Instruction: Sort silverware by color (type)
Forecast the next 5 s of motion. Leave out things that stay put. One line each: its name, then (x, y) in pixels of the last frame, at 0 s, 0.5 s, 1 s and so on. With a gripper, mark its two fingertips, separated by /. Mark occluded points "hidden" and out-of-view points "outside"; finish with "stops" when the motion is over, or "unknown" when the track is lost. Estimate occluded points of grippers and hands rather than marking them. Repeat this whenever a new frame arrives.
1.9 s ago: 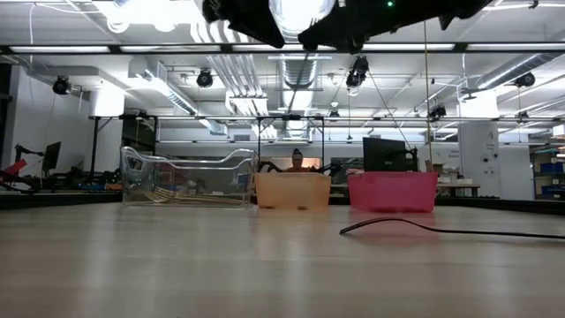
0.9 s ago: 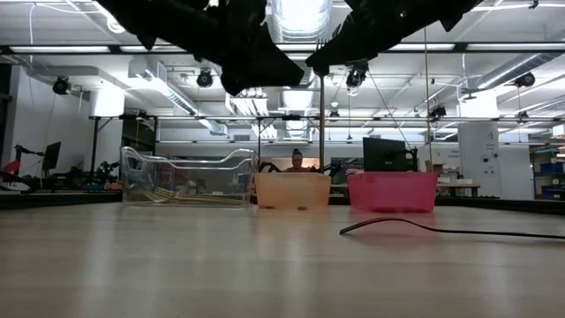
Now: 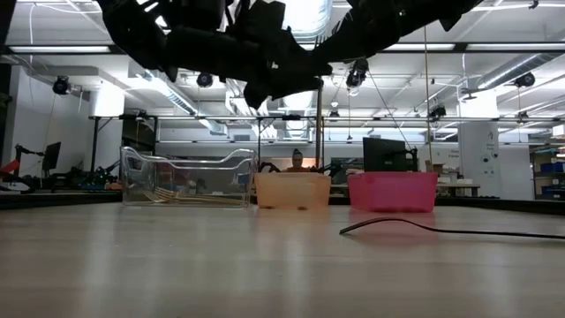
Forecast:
gold fork: (319, 102) (319, 102) (316, 102) (294, 102) (270, 86) (246, 70) (235, 66) (245, 74) stops
robot's left gripper: (321, 82)/(328, 70) (330, 82)/(331, 79) (328, 83)/(328, 82) (304, 90)/(304, 90) (256, 43)/(256, 43) (218, 38)/(218, 38) (226, 46)/(226, 46) (236, 58)/(236, 58) (242, 49)/(242, 49) stops
robot's right gripper: (305, 59)/(305, 59) (305, 59)/(305, 59) (305, 61)/(304, 62) (300, 32)/(302, 36) (301, 34)/(303, 38) (271, 34)/(275, 38) (244, 69)/(251, 70) (245, 79)/(251, 79) (245, 81)/(251, 81) stops

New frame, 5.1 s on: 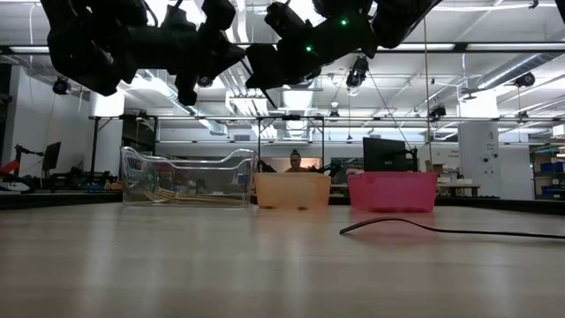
gold fork: (249, 72) (252, 76) (249, 74) (249, 63) (240, 60) (216, 92) (197, 123) (188, 140) (190, 141) (194, 143) (197, 146)
robot's left gripper: (244, 53)/(244, 53) (244, 55)/(244, 55) (243, 56)/(245, 52) (229, 56)/(241, 47) (194, 51)/(207, 48) (165, 27)/(179, 24) (164, 25)/(177, 23) (169, 38)/(181, 39) (184, 100)/(187, 109) (188, 134)/(186, 143) (198, 142)/(196, 152)
robot's right gripper: (248, 84)/(254, 84) (251, 86)/(251, 86) (251, 87)/(251, 87) (255, 78)/(256, 78) (249, 69)/(249, 69) (228, 103)/(228, 103) (209, 133)/(209, 133) (203, 150)/(203, 150) stops

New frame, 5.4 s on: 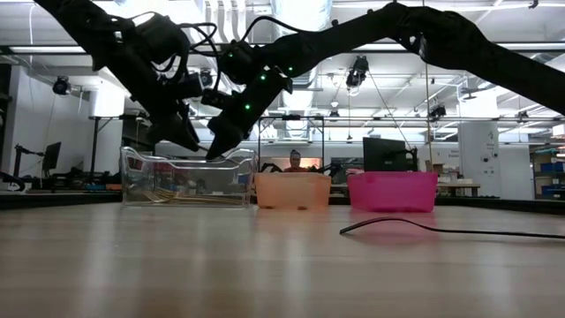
gold fork: (200, 148) (197, 147) (194, 146) (192, 146) (194, 146) (192, 147) (188, 151) (182, 155) (175, 158) stops
robot's left gripper: (198, 143)/(198, 150) (199, 144)/(199, 147) (199, 142)/(199, 149) (197, 142)/(196, 149) (194, 145)/(194, 151) (196, 145)/(195, 153) (195, 147)/(193, 153) (196, 143)/(194, 153) (200, 156)/(198, 167) (199, 158)/(198, 161) (198, 161)/(198, 161)
robot's right gripper: (207, 154)/(207, 153) (206, 153)/(207, 153) (204, 151)/(205, 150) (201, 150)/(201, 150) (203, 150)/(203, 150) (200, 149)/(201, 149) (199, 148)/(200, 148) (211, 146)/(212, 146) (203, 138)/(203, 138) stops

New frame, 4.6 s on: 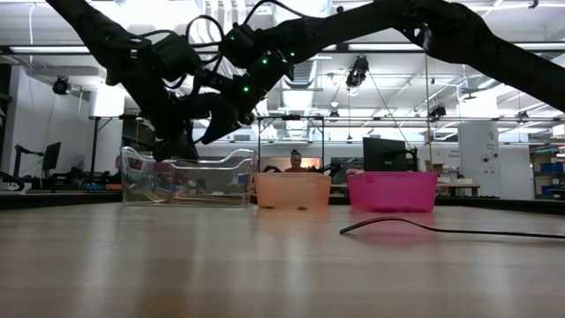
gold fork: (174, 160) (175, 163) (179, 168) (188, 186) (192, 193) (190, 196) stops
robot's left gripper: (199, 160)/(199, 160) (195, 163)/(195, 163) (188, 163)/(188, 163) (180, 186)/(180, 186) (184, 189)/(184, 189) (184, 186)/(182, 190) (192, 145)/(191, 147) (177, 123)/(179, 123) (182, 115)/(184, 114) (188, 108)/(190, 108) (199, 116)/(200, 117)
robot's right gripper: (203, 139)/(203, 139) (202, 140)/(206, 140) (229, 114)/(232, 115) (245, 92)/(248, 94) (251, 90)/(254, 93) (251, 90)/(254, 93) (260, 95)/(263, 99) (252, 97)/(254, 100) (244, 127)/(246, 129) (267, 137)/(268, 138) (276, 130)/(277, 130)

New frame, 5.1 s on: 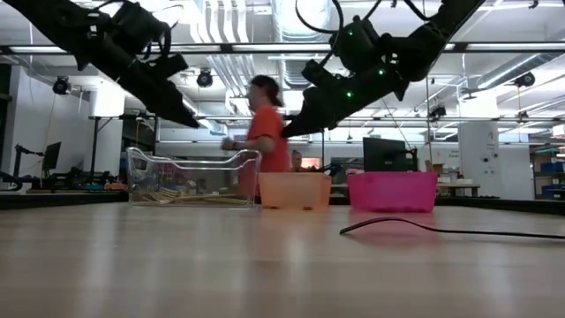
black fork: (456, 230) (456, 230) (456, 230) (456, 230) (456, 230) (456, 230) (455, 230) (450, 230) (412, 208) (310, 100) (265, 29)
robot's left gripper: (198, 123)/(199, 125) (199, 110)/(201, 111) (199, 111)/(201, 112) (200, 113)/(202, 114) (213, 99)/(215, 98) (225, 49)/(225, 44) (225, 46)/(224, 40) (225, 46)/(224, 40) (225, 46)/(225, 41) (222, 28)/(220, 22) outside
robot's right gripper: (279, 133)/(281, 134) (275, 117)/(277, 119) (283, 107)/(285, 110) (314, 96)/(316, 103) (393, 114)/(388, 119) (428, 138)/(416, 145) (453, 238)/(427, 231) (437, 276)/(427, 271) (392, 219)/(391, 219) (293, 104)/(292, 105) outside

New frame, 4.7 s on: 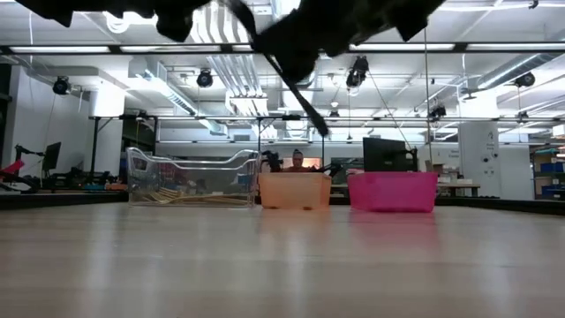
black fork: (275, 64) (260, 11) (252, 5) (246, 3) (237, 3) (225, 11) (211, 52) (211, 67) (217, 63) (224, 61) (232, 67)
robot's left gripper: outside outside outside outside outside outside (221, 23)/(221, 23) (220, 38)/(220, 38) (226, 34)/(226, 34) (228, 28)/(228, 28) (235, 33)/(235, 33)
robot's right gripper: (259, 44)/(258, 45) outside outside outside outside outside (233, 41)/(236, 48) (239, 52)/(244, 58) (230, 49)/(241, 58) (222, 46)/(233, 54) (228, 60)/(239, 65)

